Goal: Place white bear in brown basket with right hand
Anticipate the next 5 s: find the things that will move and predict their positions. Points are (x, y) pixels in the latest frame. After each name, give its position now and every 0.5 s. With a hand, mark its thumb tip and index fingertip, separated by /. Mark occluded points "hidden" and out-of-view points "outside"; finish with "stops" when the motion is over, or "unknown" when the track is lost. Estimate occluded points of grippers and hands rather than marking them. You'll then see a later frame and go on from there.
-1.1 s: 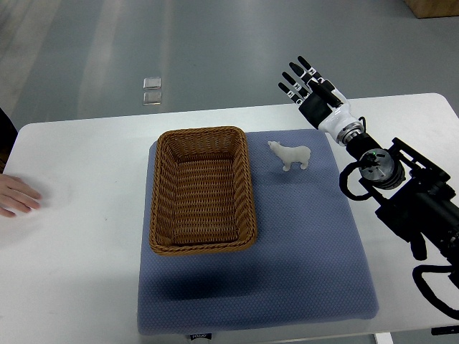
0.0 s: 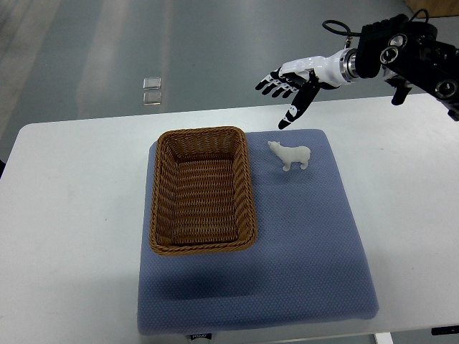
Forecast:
white toy bear: (290, 156) (290, 156) (290, 156) (291, 139) (293, 99) (265, 113) (230, 139) (194, 166) (195, 175) (191, 181) (191, 181)
right robot hand: (281, 127)/(257, 88) (294, 145)/(270, 109) (296, 162)/(276, 129) (294, 152)/(280, 124) (295, 111)/(285, 84) (268, 124)/(258, 97) (233, 151)/(223, 124) (199, 178)/(188, 151) (200, 182)/(184, 151) (206, 163)/(187, 124) (247, 85)/(248, 46)

